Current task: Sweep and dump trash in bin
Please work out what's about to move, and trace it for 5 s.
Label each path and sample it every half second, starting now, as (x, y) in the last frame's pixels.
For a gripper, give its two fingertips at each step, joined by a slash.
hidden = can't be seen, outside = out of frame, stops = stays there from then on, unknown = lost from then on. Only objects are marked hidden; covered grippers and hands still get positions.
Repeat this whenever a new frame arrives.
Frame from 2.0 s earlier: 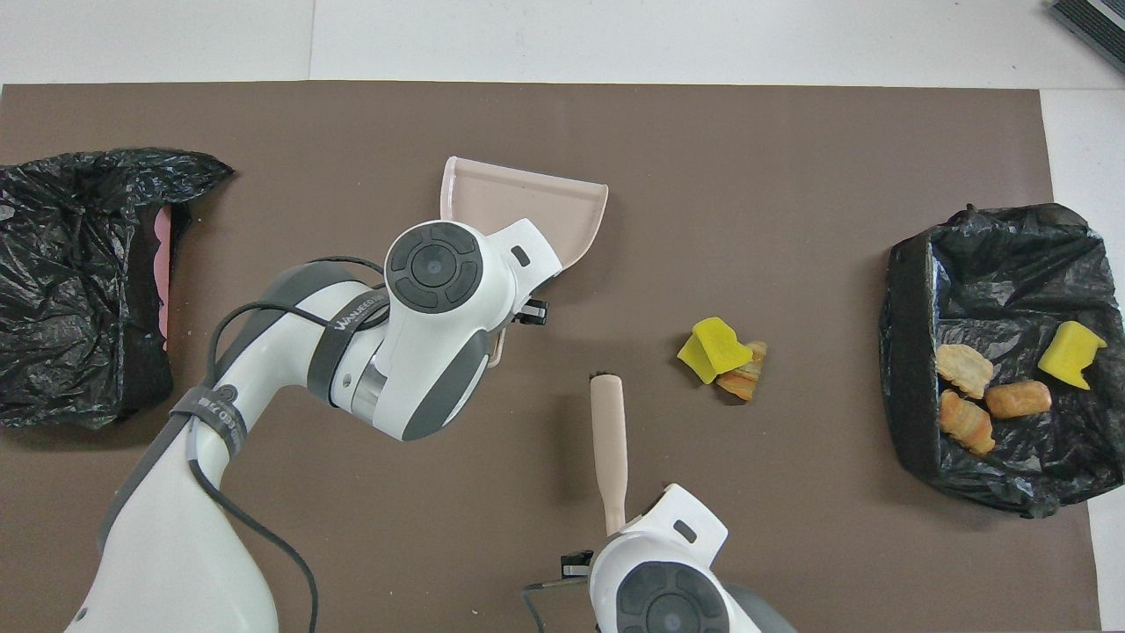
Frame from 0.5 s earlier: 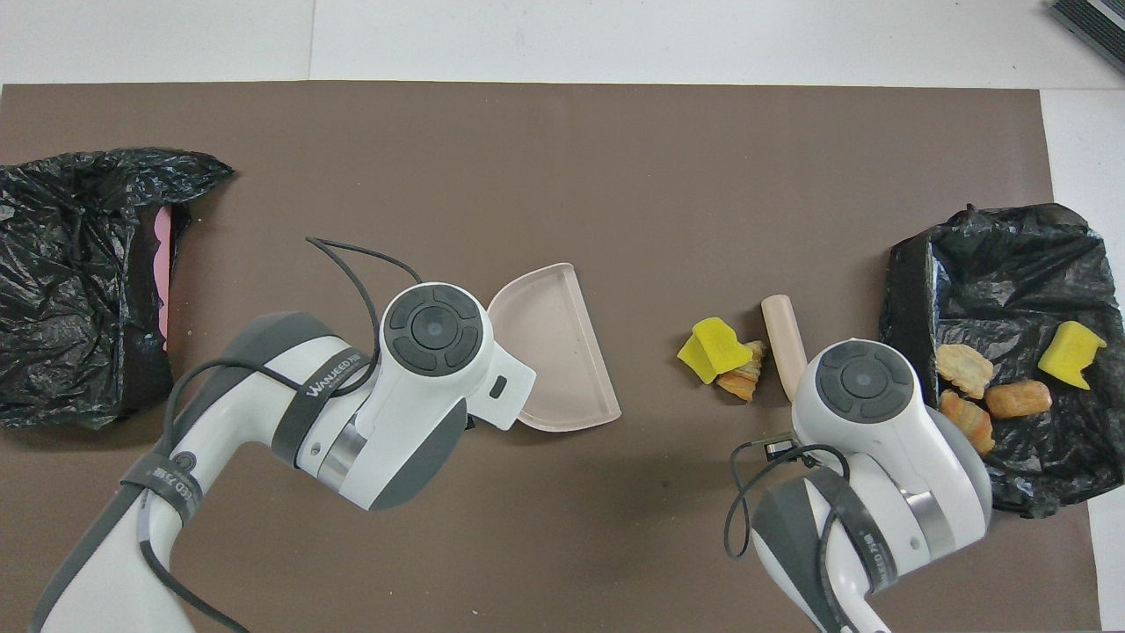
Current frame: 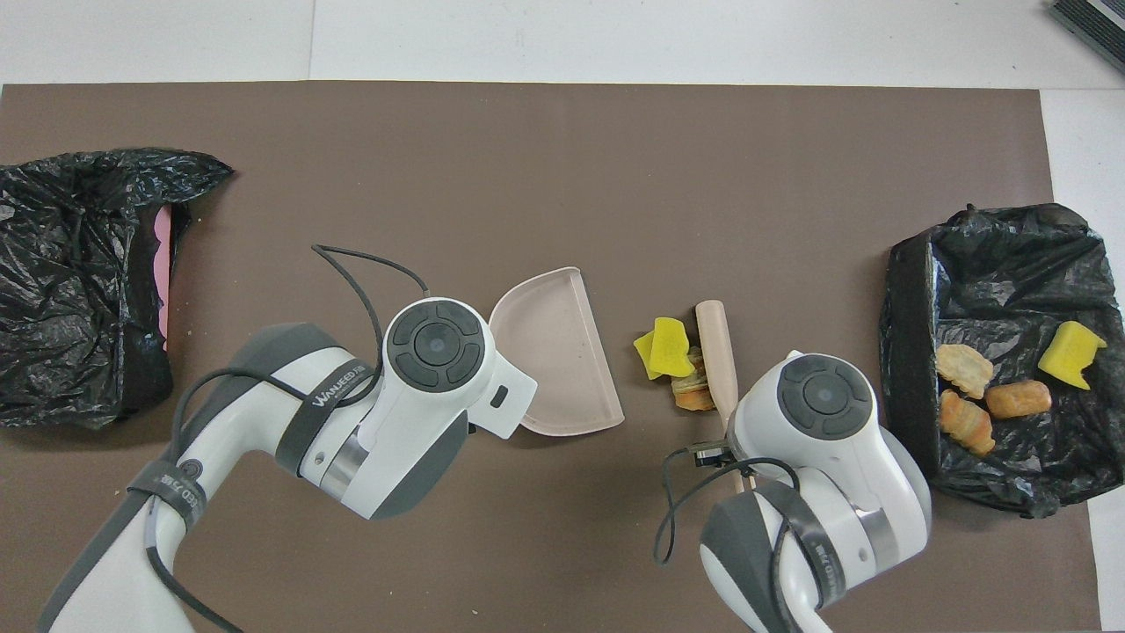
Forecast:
beige dustpan: (541, 357) (537, 358) (521, 355) (467, 333) (339, 291) (161, 275) (34, 285) hidden hidden hidden (0, 338)
beige hand brush: (726, 392) (648, 382) (610, 386) (643, 441) (608, 523) (603, 540) stops
yellow-green sponge piece: (664, 348) (594, 340) (533, 328) (484, 301) (351, 259) (156, 245) (49, 243) hidden hidden (30, 298) (30, 288)
ridged pastry piece: (693, 383) (609, 382) (538, 377) (488, 356) (363, 320) (190, 304) (49, 301) hidden hidden (27, 362) (23, 364)
robot's left gripper: (454, 391)/(448, 370) (453, 393)/(448, 372) (439, 387)/(436, 365) (382, 354)/(379, 332) (217, 321)/(213, 296) (21, 335)/(9, 312) outside outside outside outside outside
robot's right gripper: (747, 456)/(728, 458) (630, 457)/(613, 457) (618, 450)/(598, 450) (661, 518)/(639, 518) (628, 603)/(608, 605) (619, 620)/(600, 621) (619, 623)/(597, 625) (641, 559)/(572, 557) (727, 425)/(657, 409) (878, 334)/(804, 312) (983, 323)/(895, 299)

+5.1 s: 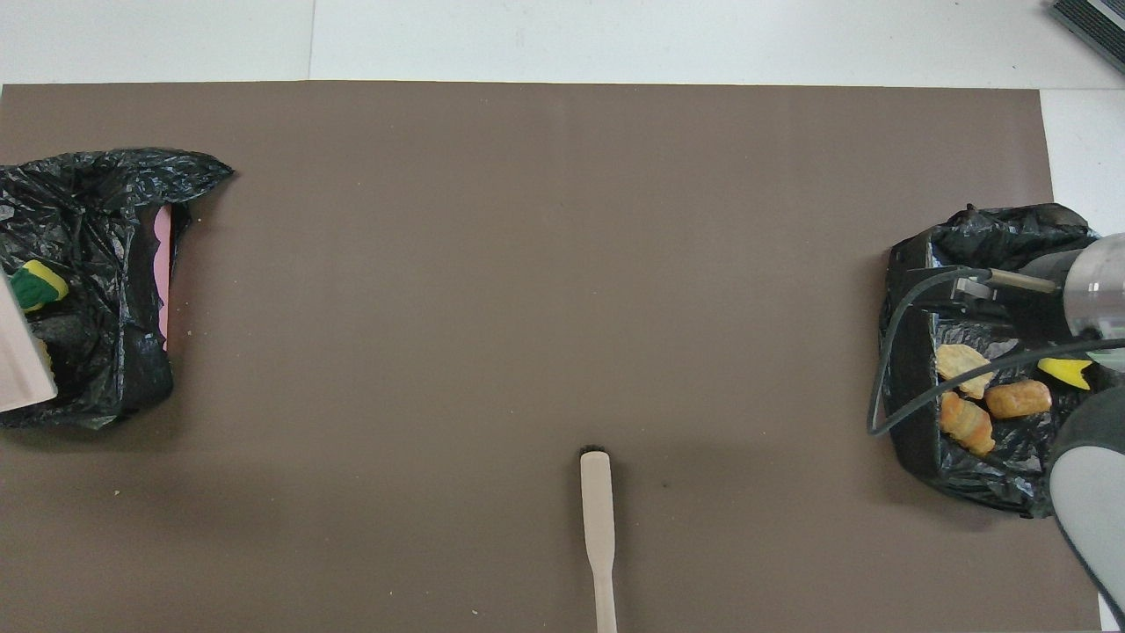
beige dustpan: (0, 338) (155, 272) (332, 240) (455, 223) (525, 208) (552, 210) (567, 214) stops
robot's left gripper: outside (40, 360)/(18, 340) (315, 334)/(290, 328) (469, 306)/(446, 306) (544, 289)/(522, 291) (582, 285)/(560, 288) (596, 286)/(574, 289) (601, 279)/(557, 287) (551, 244)/(482, 256) (375, 226)/(291, 227) (248, 225)/(150, 221)
robot's right gripper: (994, 323)/(904, 298) outside/(1033, 324) outside/(1060, 330) outside/(1041, 317) outside/(1055, 315) outside/(1052, 313) outside/(1054, 317) outside/(1052, 327) stops

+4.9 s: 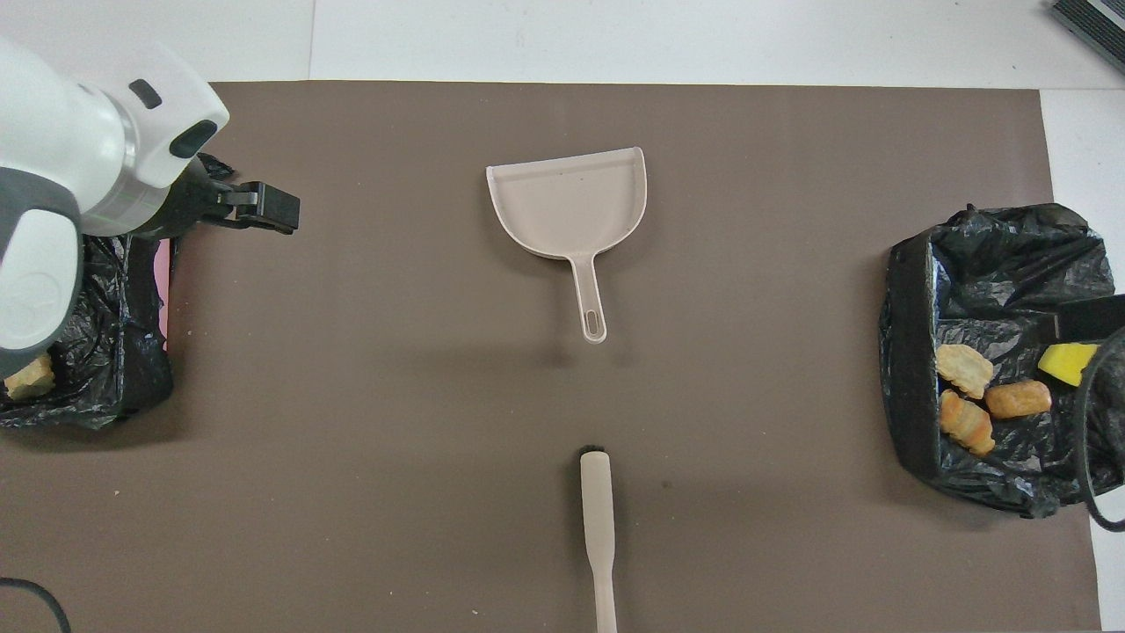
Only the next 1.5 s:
robot's left gripper: (280, 220)/(187, 216) (143, 267)/(32, 256) (41, 327)/outside (48, 334)/outside

